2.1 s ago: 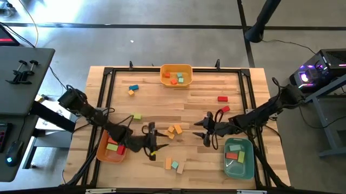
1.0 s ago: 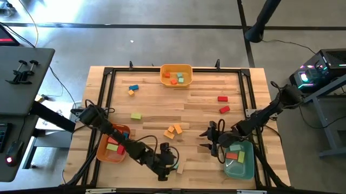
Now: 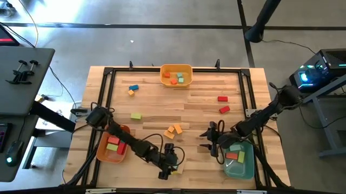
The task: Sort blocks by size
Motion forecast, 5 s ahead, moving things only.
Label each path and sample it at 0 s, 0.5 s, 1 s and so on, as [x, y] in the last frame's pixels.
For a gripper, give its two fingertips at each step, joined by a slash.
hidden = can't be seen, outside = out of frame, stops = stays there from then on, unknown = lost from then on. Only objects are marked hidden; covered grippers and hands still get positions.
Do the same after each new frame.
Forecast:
robot's left gripper: [178, 160]/[176, 169] [182, 159]/[182, 162] [183, 107]/[184, 110] [176, 69]/[178, 71] [168, 65]/[171, 71] [167, 73]/[169, 79] [160, 99]/[162, 106] [142, 113]/[141, 120] [140, 113]/[140, 119] [140, 115]/[140, 121] [144, 115]/[144, 117]
robot's right gripper: [200, 145]/[200, 137] [198, 147]/[197, 139] [199, 149]/[199, 140] [199, 145]/[199, 137] [196, 126]/[198, 118] [197, 109]/[201, 102] [194, 108]/[198, 102] [191, 111]/[194, 104] [191, 111]/[194, 104] [190, 112]/[193, 106] [190, 114]/[193, 107]

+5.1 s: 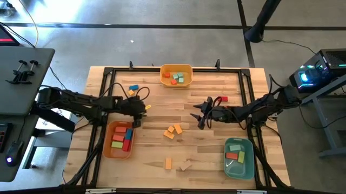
light green block: hidden hidden hidden hidden hidden [184, 115] [188, 118] [201, 126] [231, 146] hidden hidden
robot's left gripper: [147, 113]/[147, 115] [143, 106]/[144, 110] [143, 111]/[145, 118] [144, 114]/[144, 116] [174, 107]/[175, 109] [185, 115]/[185, 117] [190, 116]/[190, 119] stops
robot's right gripper: [190, 114]/[193, 107] [190, 114]/[193, 107] [190, 114]/[192, 107] [191, 116]/[194, 109] [199, 121]/[200, 113] [187, 120]/[189, 111] [185, 124]/[185, 115] [194, 124]/[194, 120] [236, 154]/[237, 149] [244, 169]/[245, 165] [241, 169]/[241, 164]

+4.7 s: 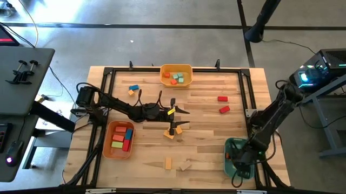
robot's left gripper: [190, 114]/[190, 121] [190, 114]/[190, 121] [190, 114]/[190, 121] [190, 114]/[190, 120] [190, 114]/[190, 120] [177, 106]/[179, 113] [178, 107]/[179, 112] [177, 82]/[179, 88] [171, 76]/[174, 80] [181, 92]/[183, 97] [185, 98]/[187, 104]
robot's right gripper: [243, 171]/[244, 165] [240, 169]/[240, 163] [237, 165]/[238, 160] [231, 149]/[231, 142] [205, 127]/[205, 121] [190, 116]/[192, 110] [191, 108]/[193, 101] [194, 92]/[197, 85] [196, 88]/[199, 82] [188, 104]/[191, 98] [188, 115]/[190, 108]

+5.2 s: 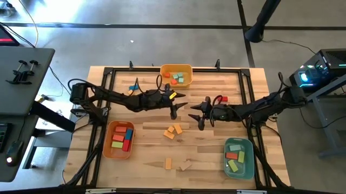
robot's left gripper: [186, 96]/[187, 102] [186, 93]/[187, 100] [186, 100]/[187, 106] [180, 104]/[179, 110] [163, 103]/[162, 109] [160, 109]/[159, 115] [155, 117]/[154, 123] stops
robot's right gripper: [188, 114]/[190, 108] [188, 110]/[191, 104] [189, 110]/[191, 105] [189, 111]/[192, 105] [185, 109]/[186, 104] [164, 136]/[165, 128] [171, 146]/[172, 138] [182, 175]/[180, 166] [187, 169]/[185, 159] [189, 170]/[185, 160] [186, 166]/[186, 161]

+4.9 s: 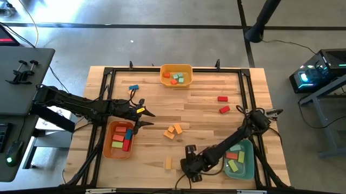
plain wooden block: hidden [178, 153] [167, 139] [169, 143] [169, 141] [167, 137] [168, 140] [166, 141] [153, 135] [141, 136] hidden
robot's left gripper: [155, 117]/[154, 123] [157, 121]/[155, 128] [166, 130]/[164, 137] [168, 134]/[164, 143] [170, 137]/[164, 147] [172, 136]/[166, 146] [171, 139]/[167, 144] [168, 142]/[166, 145] [159, 134]/[158, 137] [130, 139]/[130, 142] [122, 141]/[121, 146]
robot's right gripper: [187, 167]/[187, 162] [175, 153]/[177, 149] [163, 140]/[165, 135] [164, 142]/[166, 137] [164, 143]/[166, 138] [163, 138]/[165, 133] [162, 139]/[165, 134] [161, 142]/[164, 136] [160, 147]/[165, 137] stops

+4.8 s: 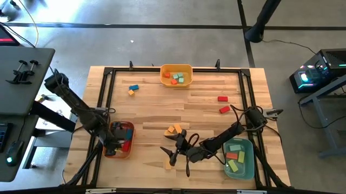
robot's left gripper: [122, 143]/[122, 146] [122, 133]/[122, 141] [143, 131]/[141, 140] [163, 129]/[162, 138] [177, 136]/[176, 146] [175, 127]/[176, 138] [171, 122]/[174, 131] [171, 118]/[174, 127] [171, 117]/[175, 126] [169, 120]/[171, 129] [170, 121]/[172, 129]
robot's right gripper: [160, 146]/[165, 136] [160, 147]/[165, 137] [167, 146]/[173, 135] [180, 145]/[187, 136] stops

